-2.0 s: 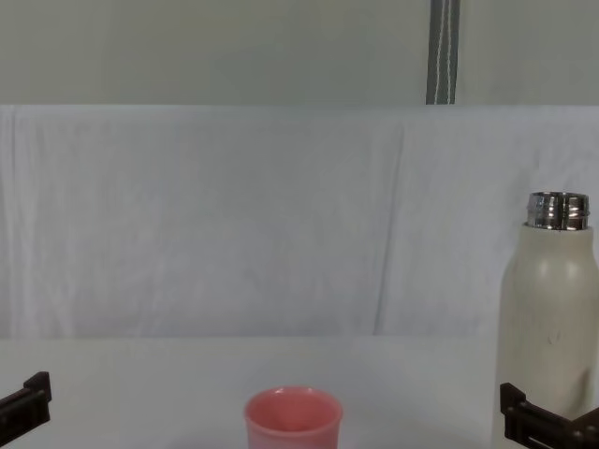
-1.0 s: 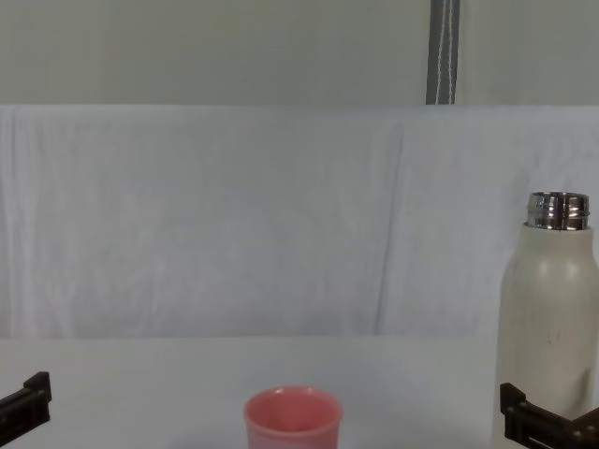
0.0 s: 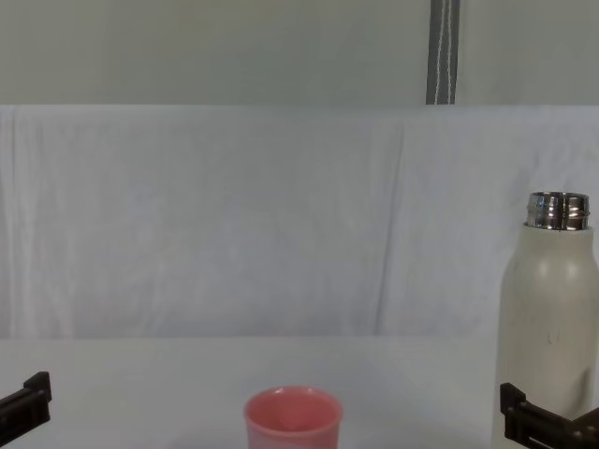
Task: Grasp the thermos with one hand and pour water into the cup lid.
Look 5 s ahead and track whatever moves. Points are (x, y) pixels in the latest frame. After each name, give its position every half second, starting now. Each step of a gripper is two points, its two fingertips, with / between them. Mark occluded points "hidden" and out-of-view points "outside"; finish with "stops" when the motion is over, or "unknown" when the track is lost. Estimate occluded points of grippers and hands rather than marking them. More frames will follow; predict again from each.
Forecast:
right gripper: (507, 397)/(597, 384) (509, 398)/(597, 385) (512, 398)/(597, 386) (518, 402)/(597, 390) (525, 412)/(597, 399) (526, 402)/(597, 392) (524, 393)/(597, 384) (520, 397)/(597, 389) (515, 401)/(597, 393) (510, 403)/(597, 396) (504, 401)/(595, 395)

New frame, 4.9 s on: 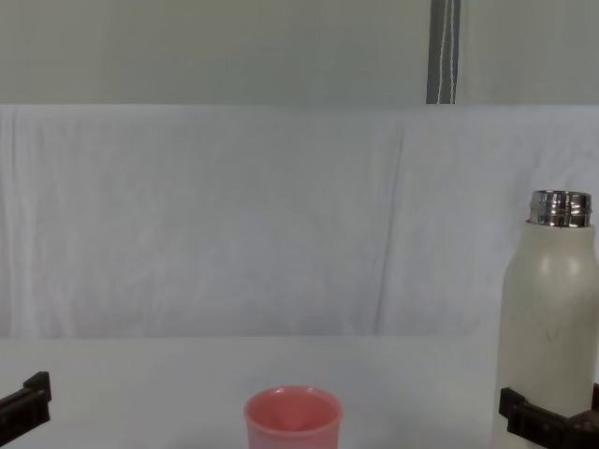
cream thermos bottle: (548, 342) (545, 342) (544, 342) (545, 341) (545, 335) (543, 325) (541, 315) (550, 307) (551, 305) (533, 311) (514, 324)
right gripper: (505, 401)/(597, 396) (496, 397)/(587, 393) (495, 397)/(584, 393) (496, 397)/(584, 393) (495, 391)/(584, 386) (495, 382)/(584, 374) (494, 373)/(584, 362) (508, 367)/(597, 350) (516, 365)/(597, 340) (507, 376)/(587, 327) (504, 389)/(576, 328)

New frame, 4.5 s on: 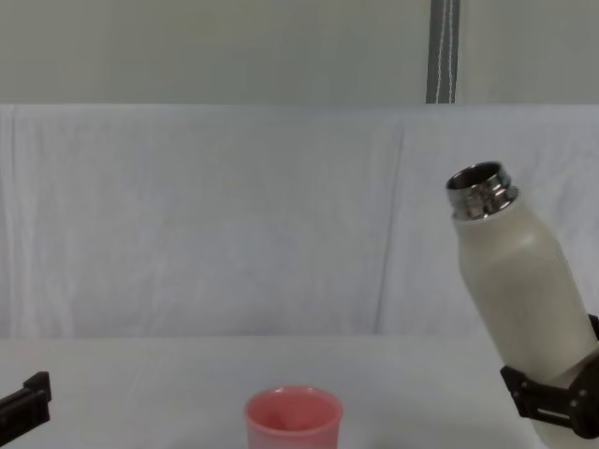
cream thermos bottle: (533, 311) (514, 324) (495, 337) (476, 350) (465, 345) (457, 345) (444, 343) (435, 341) (431, 349) stops
right gripper: (507, 376)/(587, 327) (504, 389)/(576, 328) (501, 403)/(564, 329) (498, 416)/(553, 329) (494, 409)/(540, 315) (489, 405)/(523, 309) (477, 403)/(507, 305) (471, 399)/(496, 300) (472, 405)/(490, 304) (474, 407)/(487, 304) (480, 404)/(489, 301)

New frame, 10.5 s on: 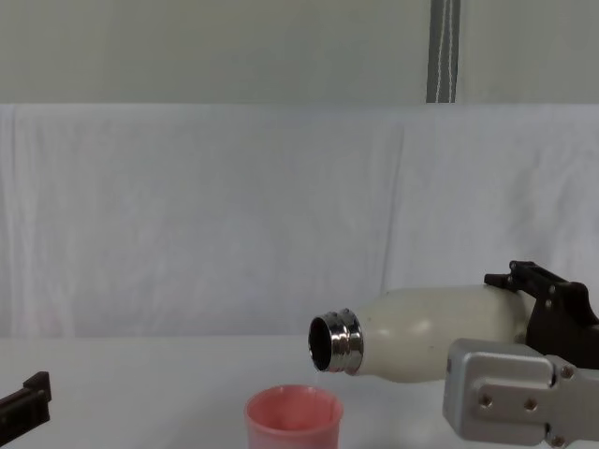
cream thermos bottle: (432, 333) (433, 336) (434, 336) (431, 334) (431, 334) (431, 334) (430, 334) (429, 335) (428, 336) (427, 335) (425, 318)
right gripper: (485, 384)/(489, 279) (487, 385)/(490, 281) (487, 386)/(490, 281) (485, 384)/(487, 279) (485, 384)/(487, 279) (485, 384)/(486, 278) (484, 384)/(485, 278) (483, 384)/(484, 279) (482, 385)/(483, 280) (480, 385)/(483, 280) (464, 373)/(481, 271)

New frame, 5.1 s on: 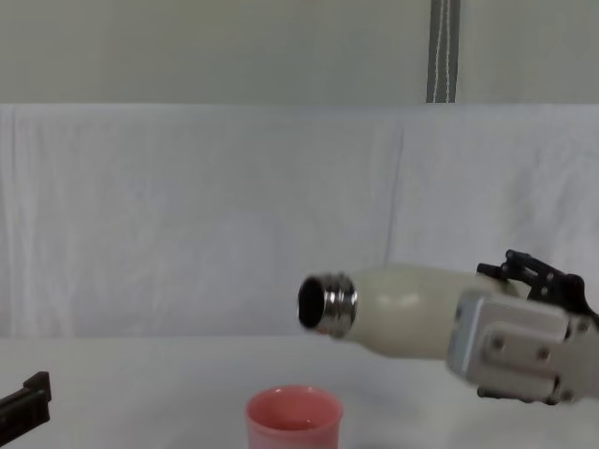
cream thermos bottle: (424, 313) (456, 274) (499, 250) (530, 243) (546, 261) (550, 288) (550, 309) (547, 320) (547, 322) (542, 323) (539, 329)
right gripper: (461, 369)/(481, 268) (462, 338)/(521, 260) (476, 316)/(554, 264) (490, 308)/(578, 283) (500, 318)/(589, 310) (503, 340)/(592, 336) (502, 360)/(590, 360) (501, 371)/(587, 370) (502, 371)/(586, 369) (498, 373)/(581, 368) (496, 378)/(578, 373)

